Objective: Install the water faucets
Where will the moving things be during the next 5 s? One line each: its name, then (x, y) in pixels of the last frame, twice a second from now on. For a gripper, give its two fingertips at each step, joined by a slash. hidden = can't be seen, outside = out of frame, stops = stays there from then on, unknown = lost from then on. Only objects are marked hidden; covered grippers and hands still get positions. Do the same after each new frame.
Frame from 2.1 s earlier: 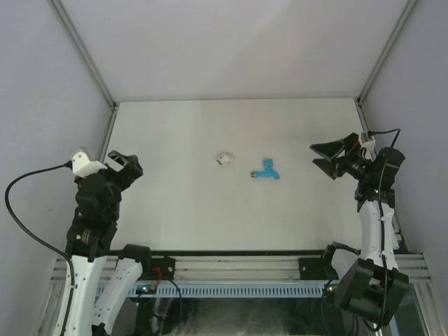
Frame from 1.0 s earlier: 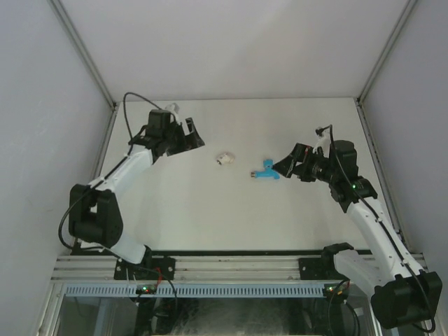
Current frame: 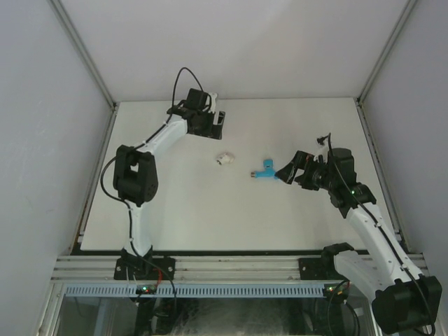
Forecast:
white elbow pipe fitting: (225, 159) (225, 159) (227, 162) (237, 165) (239, 166) (239, 167) (239, 168) (238, 170) (236, 174) (234, 178) (232, 183)
robot's left gripper: (202, 135)/(221, 138) (216, 149)/(232, 153) (225, 165)/(237, 167) (230, 177)/(240, 177) (194, 175)/(206, 172) (181, 168)/(195, 165) (179, 168)/(193, 165) (179, 169)/(194, 165) (184, 166)/(199, 168) (214, 163)/(222, 183) (227, 169)/(230, 192)
robot's right gripper: (276, 174)/(295, 179) (275, 177)/(293, 183) (269, 178)/(286, 183) (256, 177)/(274, 178) (234, 172)/(251, 161) (231, 171)/(247, 163) (232, 171)/(245, 164) (236, 172)/(244, 168) (231, 171)/(238, 169) (239, 181)/(241, 180) (235, 190)/(235, 190)

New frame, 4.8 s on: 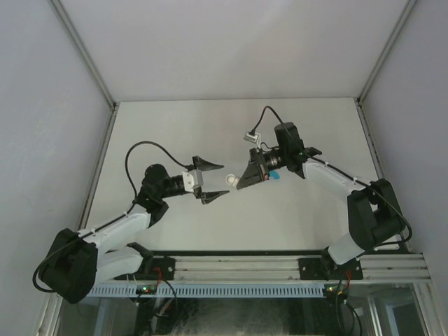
white elbow pipe fitting: (233, 181) (229, 185) (228, 189) (227, 190) (229, 194) (227, 184) (227, 179) (227, 176) (227, 174) (227, 173) (222, 177)
robot's left gripper: (224, 168)/(229, 191) (231, 180)/(231, 200) (231, 184)/(231, 196) (231, 186)/(231, 198) (231, 190)/(230, 201) (230, 181)/(231, 191) (230, 177)/(232, 186) (230, 174)/(231, 184) (230, 172)/(232, 182) (230, 171)/(232, 181) (223, 175)/(226, 183)
robot's right gripper: (237, 187)/(238, 186) (233, 192)/(233, 191) (233, 193)/(233, 193) (232, 193)/(231, 194) (229, 191)/(230, 191) (227, 191)/(231, 188) (231, 183)/(234, 184) (230, 179)/(231, 180) (229, 178)/(231, 179) (229, 176)/(230, 178) (249, 166)/(258, 168)

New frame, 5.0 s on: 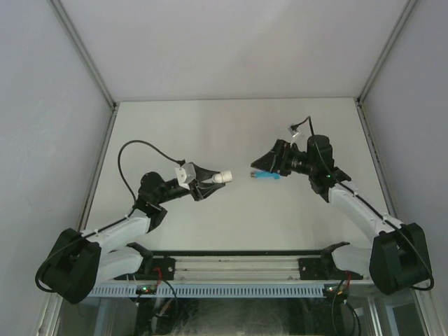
robot's left gripper: (222, 175)/(225, 183) (221, 176)/(224, 185) (221, 178)/(224, 187) (220, 179)/(223, 188) (220, 180)/(223, 189) (220, 180)/(223, 189) (218, 181)/(222, 189) (222, 185)/(225, 193) (225, 176)/(226, 184) (229, 180)/(230, 188) (229, 180)/(231, 187)
robot's right gripper: (253, 164)/(263, 166) (266, 166)/(283, 168) (263, 163)/(279, 162) (261, 168)/(275, 168) (257, 172)/(270, 173) (261, 170)/(269, 170) (265, 162)/(269, 162) (266, 166)/(272, 164) (270, 165)/(276, 164) (266, 165)/(273, 164) (261, 167)/(268, 165)

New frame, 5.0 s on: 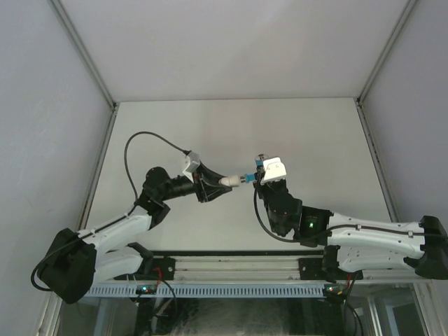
blue water faucet: (258, 173) (258, 172) (258, 171) (258, 171) (258, 173) (258, 174) (258, 174) (256, 176) (257, 178) (260, 179) (260, 182)
robot's right gripper: (261, 167)/(268, 165) (262, 167)/(269, 166) (262, 165)/(269, 164) (261, 166)/(267, 165) (261, 168)/(267, 166) (261, 169)/(267, 168) (260, 171)/(266, 169) (258, 174)/(264, 173) (261, 177)/(266, 175) stops

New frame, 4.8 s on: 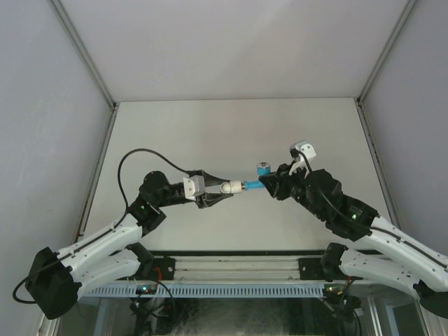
white elbow pipe fitting: (231, 187) (228, 193) (237, 207) (245, 213) (244, 214) (239, 218) (233, 225) (234, 228) (238, 228) (237, 223) (226, 208)
blue water faucet: (260, 179) (261, 190) (265, 225) (261, 226) (260, 226) (257, 227) (256, 228) (257, 226) (261, 224) (266, 220) (273, 206)
robot's left gripper: (231, 183)/(233, 193) (228, 190)/(230, 199) (236, 204)/(238, 213) (244, 211)/(246, 219) (244, 212)/(247, 219) (238, 220)/(242, 226) (231, 221)/(235, 227) (232, 229)/(235, 234) (237, 229)/(241, 234) (236, 226)/(240, 231) (226, 206)/(228, 213)
robot's right gripper: (262, 178)/(267, 175) (266, 185)/(271, 185) (267, 222)/(272, 223) (261, 222)/(272, 224) (261, 218)/(270, 222) (257, 219)/(263, 221) (257, 222)/(265, 224) (254, 225)/(262, 227) (251, 225)/(256, 226) (258, 223)/(262, 224) (265, 208)/(267, 204)

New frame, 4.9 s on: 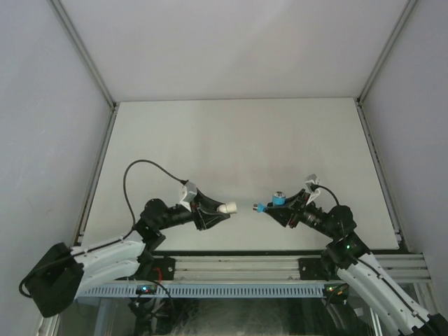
blue water faucet: (274, 204) (263, 221) (258, 210) (258, 207) (257, 206) stops
robot's right gripper: (264, 208)/(267, 204) (254, 225)/(254, 215) (247, 214)/(250, 204) (250, 209)/(252, 200) (248, 208)/(250, 198) (250, 207)/(252, 197) (246, 207)/(248, 197) stops

